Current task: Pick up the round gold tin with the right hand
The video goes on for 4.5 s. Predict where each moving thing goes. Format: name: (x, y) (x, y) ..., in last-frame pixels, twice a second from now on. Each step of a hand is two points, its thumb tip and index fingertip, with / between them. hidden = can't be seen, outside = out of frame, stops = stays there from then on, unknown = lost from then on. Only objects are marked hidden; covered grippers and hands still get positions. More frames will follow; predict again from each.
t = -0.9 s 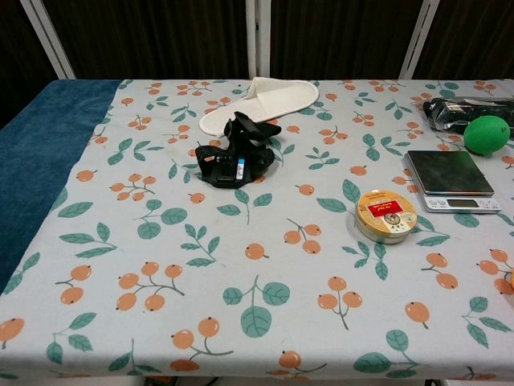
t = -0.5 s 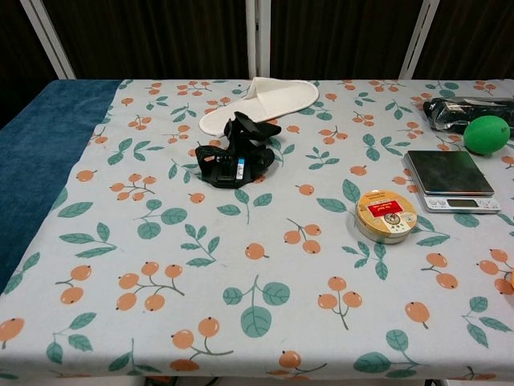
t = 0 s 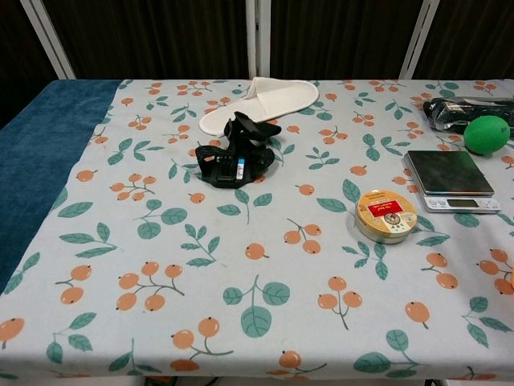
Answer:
round gold tin: (385, 216) (385, 216) (385, 216) (385, 216) (385, 216) (383, 215) (374, 209) (378, 199) (443, 164) (464, 170)
right robot hand: outside (478, 197)/(445, 187) (466, 203)/(436, 197) (463, 204)/(434, 200) (460, 202)/(424, 181) (428, 230)/(376, 150) (390, 233)/(341, 170) (390, 225)/(349, 175) (449, 189)/(417, 143) (474, 193)/(435, 121)

